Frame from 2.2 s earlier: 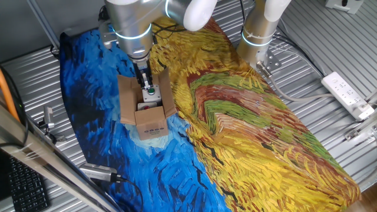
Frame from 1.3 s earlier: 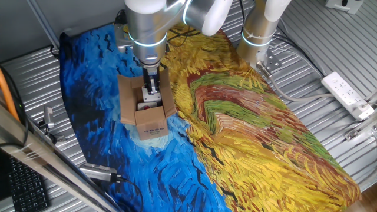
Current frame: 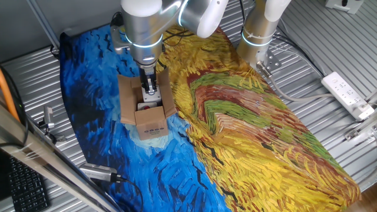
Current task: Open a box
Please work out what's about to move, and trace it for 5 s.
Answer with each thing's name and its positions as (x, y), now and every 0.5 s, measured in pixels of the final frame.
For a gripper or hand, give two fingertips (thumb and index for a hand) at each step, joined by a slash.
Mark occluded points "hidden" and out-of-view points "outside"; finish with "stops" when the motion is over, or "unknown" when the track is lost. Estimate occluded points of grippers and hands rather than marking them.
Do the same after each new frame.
robot gripper: (151, 93)/(151, 91) (151, 93)/(151, 90) (151, 92)/(150, 90) (151, 91)/(150, 89) (151, 88)/(150, 85) (150, 81)/(150, 79) (150, 75)/(150, 72) (151, 69)/(150, 67) (153, 65)/(153, 62) (155, 66)/(155, 64) (154, 69)/(154, 67)

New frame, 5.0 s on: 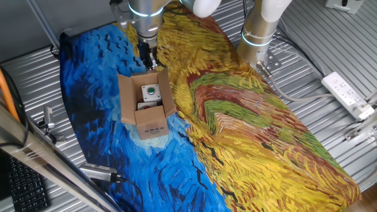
robot gripper: (154, 69)/(154, 67) (153, 72)/(152, 70) (153, 72)/(152, 70) (152, 67)/(152, 65) (150, 72)/(149, 69) (146, 85)/(146, 83) (147, 92)/(146, 89) (149, 96)/(148, 94) (150, 98)/(149, 96) (149, 98)/(149, 96) (149, 102)/(148, 99)

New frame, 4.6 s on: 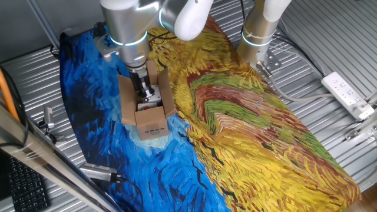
teal and gold patterned cloth: hidden hidden hidden hidden hidden (366, 14) (361, 17) (353, 20) (340, 28) (334, 24) (332, 20)
robot gripper: (149, 98)/(148, 95) (149, 102)/(148, 100) (147, 105)/(146, 103) (145, 107)/(144, 105) (144, 108)/(143, 106) (144, 108)/(143, 106) (145, 108)/(144, 106) (146, 110)/(145, 107) (148, 114)/(147, 112) (150, 118)/(149, 116) (151, 121)/(151, 119)
hand on the left: outside outside outside outside outside outside outside (356, 22)/(345, 25) (326, 31)/(313, 33) (318, 33)/(304, 34) (318, 33)/(304, 34)

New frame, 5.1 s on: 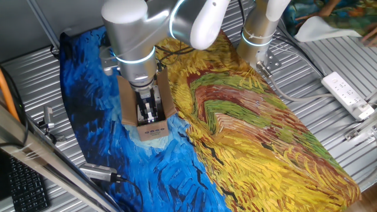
teal and gold patterned cloth: (331, 19) (339, 37) (340, 39) (339, 39) stops
robot gripper: (151, 122)/(151, 120) (153, 124)/(152, 122) (153, 125)/(152, 122) (153, 125)/(153, 123) (153, 125)/(153, 123) (153, 125)/(153, 123) (154, 127)/(154, 124) (156, 130)/(156, 127) (157, 135)/(157, 132) (156, 136)/(155, 134) (155, 137)/(154, 135)
hand on the left: (318, 32)/(304, 34) (318, 33)/(303, 34) (328, 23)/(312, 24) (324, 26)/(306, 26) (327, 33)/(309, 32) (317, 26)/(301, 23) (307, 22)/(293, 12) (290, 21)/(279, 16) (286, 19)/(276, 23) (284, 22)/(275, 23) (282, 23)/(274, 22)
hand on the right: (361, 41)/(367, 46) outside (350, 54)/(351, 69) (337, 57)/(339, 71) (325, 61)/(326, 72) (325, 62)/(326, 73) (325, 63)/(326, 73) (325, 63)/(326, 73) (322, 65)/(326, 74) (321, 68)/(325, 76) (323, 71)/(327, 79)

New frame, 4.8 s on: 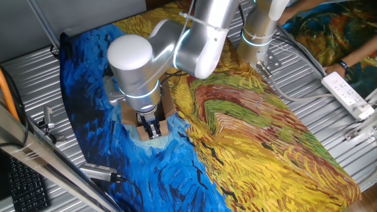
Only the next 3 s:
robot gripper: (155, 137)/(154, 135) (155, 137)/(154, 135) (155, 137)/(154, 135) (157, 125)/(157, 122) (159, 102)/(158, 100) (163, 84)/(162, 81) (163, 82)/(162, 79)
hand on the left: (282, 24)/(274, 24) (282, 21)/(273, 21) (282, 18)/(273, 18) (286, 16)/(276, 17) (295, 15)/(283, 16) outside outside
hand on the right: (321, 69)/(325, 78) (327, 72)/(331, 81) (333, 75)/(336, 85) (332, 70)/(334, 82) (333, 55)/(331, 69) (348, 43)/(346, 55) outside

